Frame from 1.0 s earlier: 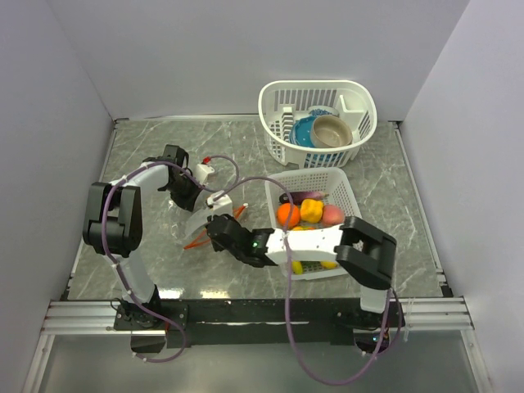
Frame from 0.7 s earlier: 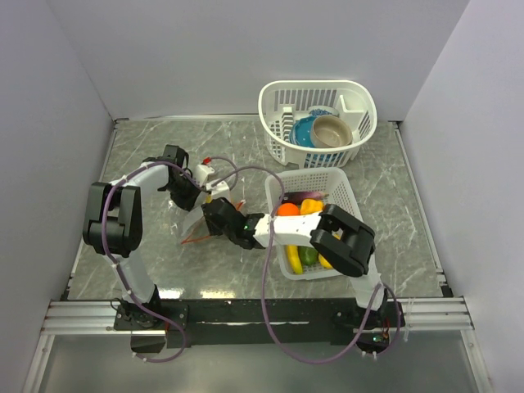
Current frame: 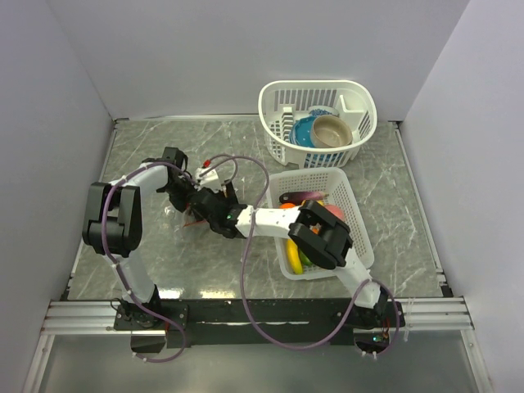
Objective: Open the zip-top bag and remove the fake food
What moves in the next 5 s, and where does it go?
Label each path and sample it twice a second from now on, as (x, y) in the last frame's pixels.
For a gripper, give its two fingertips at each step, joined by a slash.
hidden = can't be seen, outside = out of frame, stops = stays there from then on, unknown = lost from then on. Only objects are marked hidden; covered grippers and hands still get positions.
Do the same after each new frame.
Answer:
clear zip-top bag with orange zipper: (196, 206) (194, 207) (195, 210) (195, 210) (194, 205) (195, 196) (191, 196) (190, 200) (193, 206) (198, 212) (196, 211)
small yellow fake fruit: hidden hidden hidden (207, 192) (210, 192) (211, 193) (210, 196) (201, 210) hidden hidden (231, 201)
robot's left gripper: (191, 214)/(191, 214) (188, 212)/(188, 212) (189, 216)/(189, 216) (177, 192)/(190, 205) (186, 174)/(201, 185) (196, 162)/(213, 170) (202, 172)/(219, 181) (199, 186)/(217, 196) (201, 192)/(219, 203) (202, 198)/(219, 208) (194, 195)/(213, 203)
robot's right gripper: (203, 205)/(227, 197) (199, 205)/(220, 197) (215, 205)/(215, 205) (220, 208)/(222, 207) (217, 210)/(221, 208) (216, 211)/(220, 209) (215, 211)/(221, 208) (205, 214)/(224, 207) (191, 220)/(213, 210) (198, 222)/(216, 214) (209, 222)/(228, 213)

